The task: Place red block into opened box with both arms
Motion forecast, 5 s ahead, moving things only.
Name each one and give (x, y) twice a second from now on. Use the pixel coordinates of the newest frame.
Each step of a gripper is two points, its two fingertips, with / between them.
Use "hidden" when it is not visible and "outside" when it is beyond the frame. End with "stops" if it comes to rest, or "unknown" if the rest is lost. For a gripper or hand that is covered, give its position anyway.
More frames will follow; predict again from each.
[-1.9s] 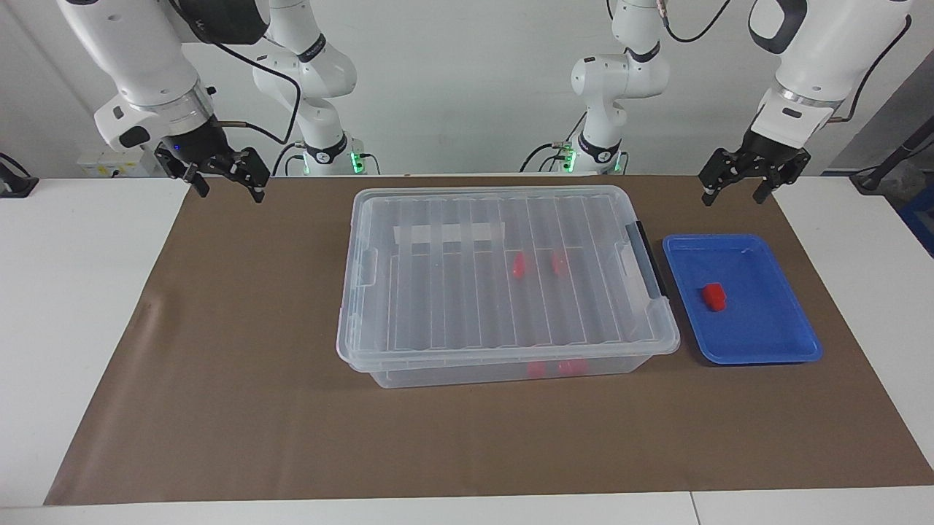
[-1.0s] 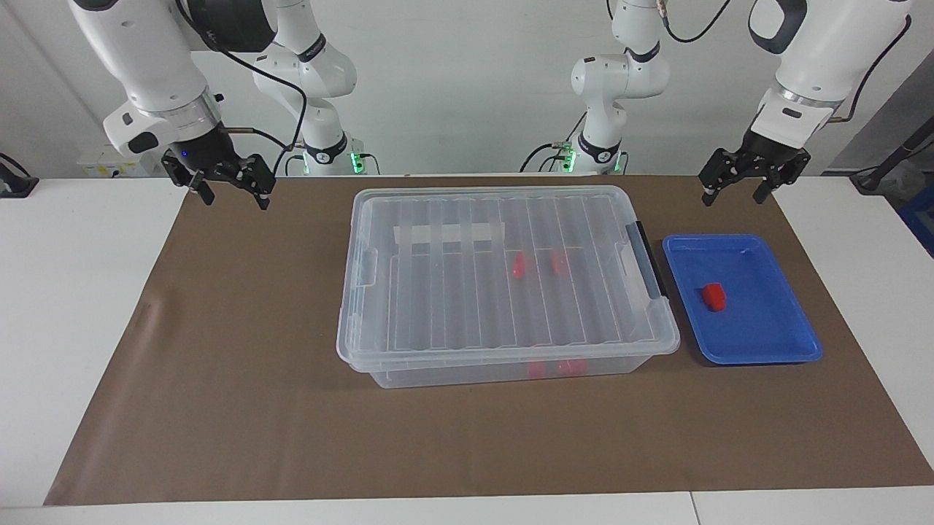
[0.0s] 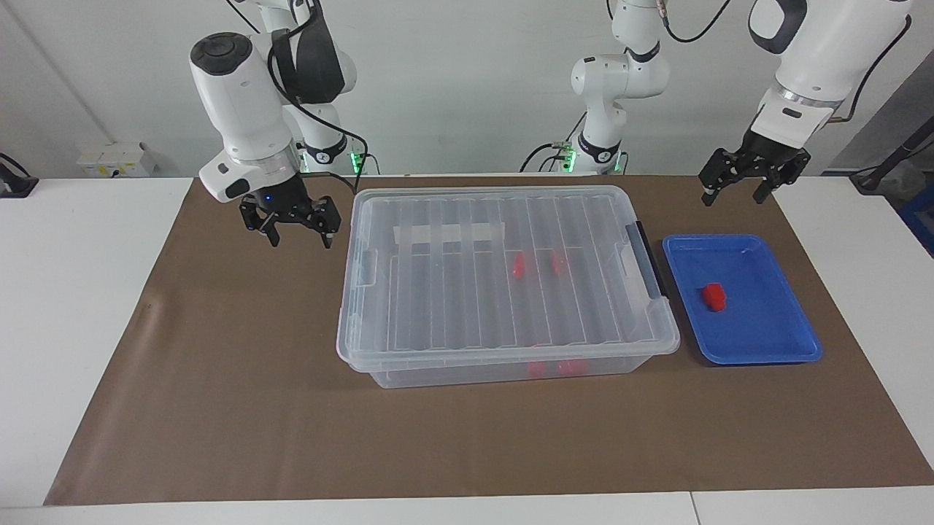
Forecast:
clear plastic lid: (501, 271) (501, 271) (501, 271) (499, 271) (458, 273) (415, 274) (392, 274) (381, 274) stops
robot's left gripper: (711, 202)/(758, 199) (711, 202)/(758, 199) (711, 202)/(758, 199) (711, 202)/(758, 199) (711, 202)/(758, 199) (711, 202)/(758, 199) (713, 200)/(760, 197) (709, 199)/(753, 196) (725, 211)/(771, 211) (729, 242)/(771, 241) (711, 253)/(748, 250)
robot's right gripper: (279, 243)/(327, 245) (308, 262)/(355, 262) (317, 269)/(363, 268) (308, 267)/(353, 267) (270, 262)/(315, 264) (226, 265)/(271, 263) (207, 263)/(252, 263) (195, 261)/(240, 262) (192, 261)/(237, 261) (195, 252)/(243, 252) (225, 228)/(275, 231)

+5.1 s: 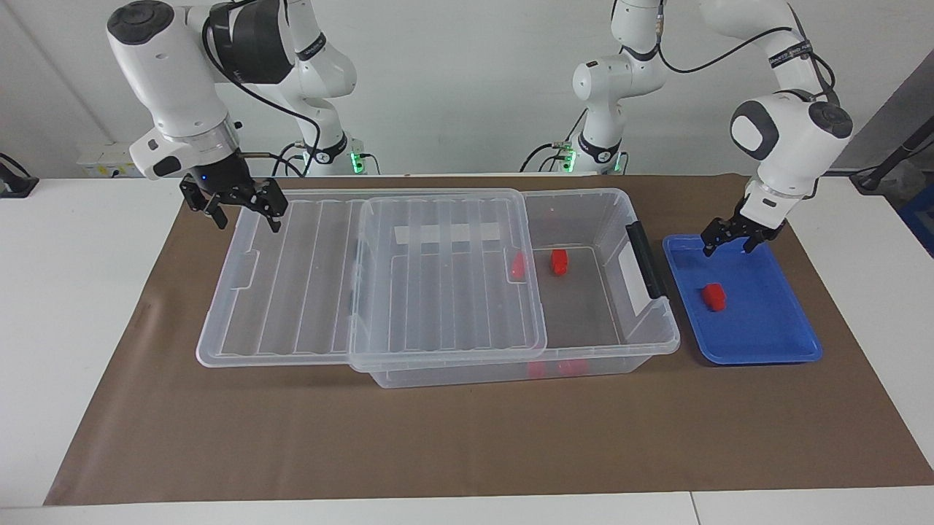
red block: (714, 296) (714, 296) (714, 296) (715, 298) (716, 297) (725, 296) (730, 274) (650, 265) (595, 282) (588, 294) (584, 306)
robot's left gripper: (711, 254)/(748, 250) (705, 274)/(742, 270) (705, 293)/(742, 289) (706, 296)/(743, 293) (705, 300)/(735, 298) (712, 303)/(726, 303) (738, 271)/(752, 270) (636, 267)/(650, 262) (578, 287)/(591, 282) (580, 300)/(593, 296) (577, 312)/(590, 309)
robot's right gripper: (226, 225)/(275, 229) (219, 200)/(271, 203) (212, 198)/(265, 202) (212, 196)/(264, 200) (211, 196)/(264, 200) (210, 196)/(262, 200) (208, 196)/(260, 201) stops

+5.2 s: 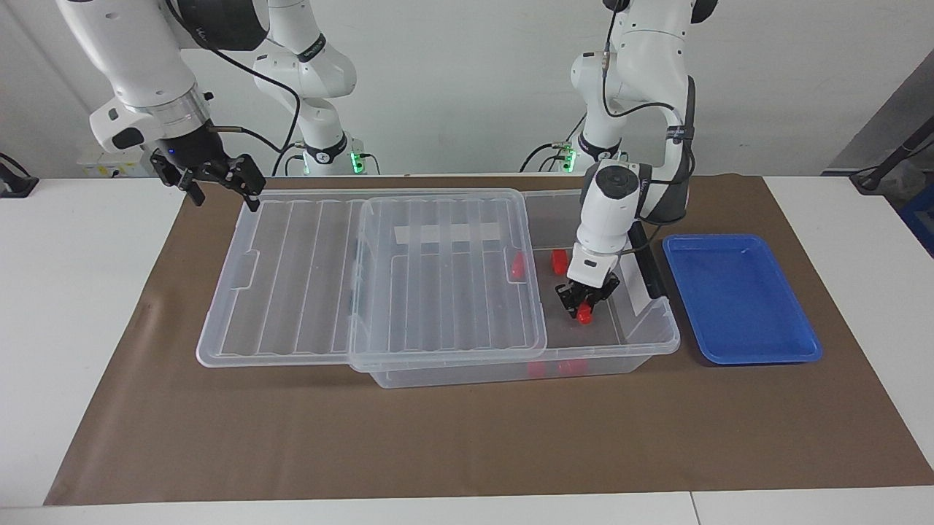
clear plastic lid: (376, 274) (376, 274) (376, 274) (376, 274) (376, 274) (376, 274) (376, 274) (377, 274) (391, 274) (417, 273) (446, 273)
robot's left gripper: (574, 316)/(587, 313) (574, 322)/(586, 319) (573, 323)/(588, 319) (564, 322)/(599, 313) (571, 313)/(606, 302) (579, 293)/(616, 281) (609, 261)/(650, 248) (704, 217)/(753, 213) (709, 220)/(758, 216) (705, 221)/(754, 217) (703, 207)/(753, 206)
robot's right gripper: (202, 202)/(254, 207) (200, 202)/(251, 208) (199, 203)/(250, 209) (193, 229)/(227, 234) (186, 257)/(195, 259) (192, 270)/(198, 272) (199, 274)/(200, 274) (206, 273)/(207, 273) (230, 270)/(230, 270) (260, 267)/(260, 267) (293, 263)/(294, 263)

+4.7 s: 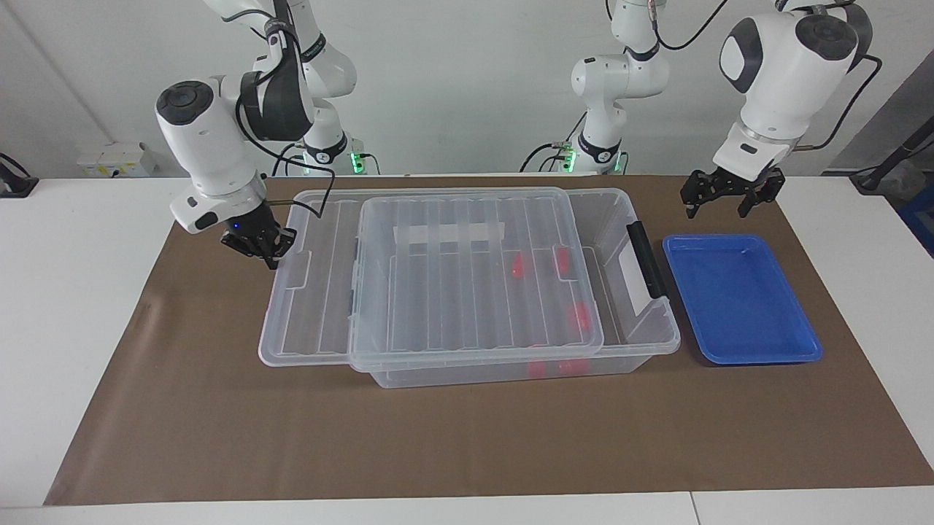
clear plastic lid: (432, 273) (458, 273) (479, 271) (493, 271) stops
robot's left gripper: (694, 215)/(742, 213) (711, 200)/(762, 198) (713, 192)/(764, 192) (699, 190)/(751, 191) (683, 200)/(734, 203) (686, 193)/(738, 196) stops
robot's right gripper: (274, 266)/(274, 266) (304, 261)/(304, 261) (325, 257)/(325, 257) (338, 252)/(338, 252) (344, 251)/(344, 251) (335, 249)/(336, 249) (260, 243)/(288, 244) (204, 214)/(252, 218) (190, 192)/(241, 197) (214, 184)/(267, 188) (211, 183)/(264, 188)

